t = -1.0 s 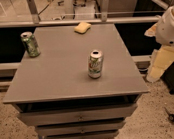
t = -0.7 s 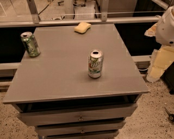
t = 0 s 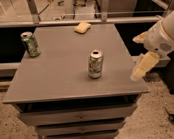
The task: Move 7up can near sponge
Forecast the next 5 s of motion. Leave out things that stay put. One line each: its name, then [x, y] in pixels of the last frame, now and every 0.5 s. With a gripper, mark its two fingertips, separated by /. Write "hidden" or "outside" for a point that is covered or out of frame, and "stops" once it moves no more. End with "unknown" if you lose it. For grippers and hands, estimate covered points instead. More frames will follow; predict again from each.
7up can: [95, 64] [95, 64] [95, 64] [94, 64] [92, 64] [98, 58] [104, 51] [107, 43] [104, 34] [100, 26] [95, 23]
robot gripper: [133, 79]/[133, 40] [116, 81]/[119, 46] [104, 83]/[108, 50] [95, 76]/[100, 53] [86, 70]/[92, 56] [92, 63]/[98, 50] [98, 57]/[105, 44] [101, 49]/[108, 37] [99, 39]/[105, 29] [94, 30]/[100, 22] [89, 26]/[95, 19]

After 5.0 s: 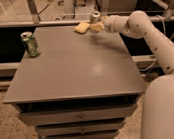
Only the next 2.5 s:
7up can: [95, 23] [94, 23] [91, 24] [90, 25] [88, 25] [87, 26]
robot gripper: [89, 26]/[95, 19] [88, 26]/[93, 19] [86, 26]/[92, 20] [87, 29]/[94, 19] [88, 31]/[97, 18] [89, 32]/[99, 17]

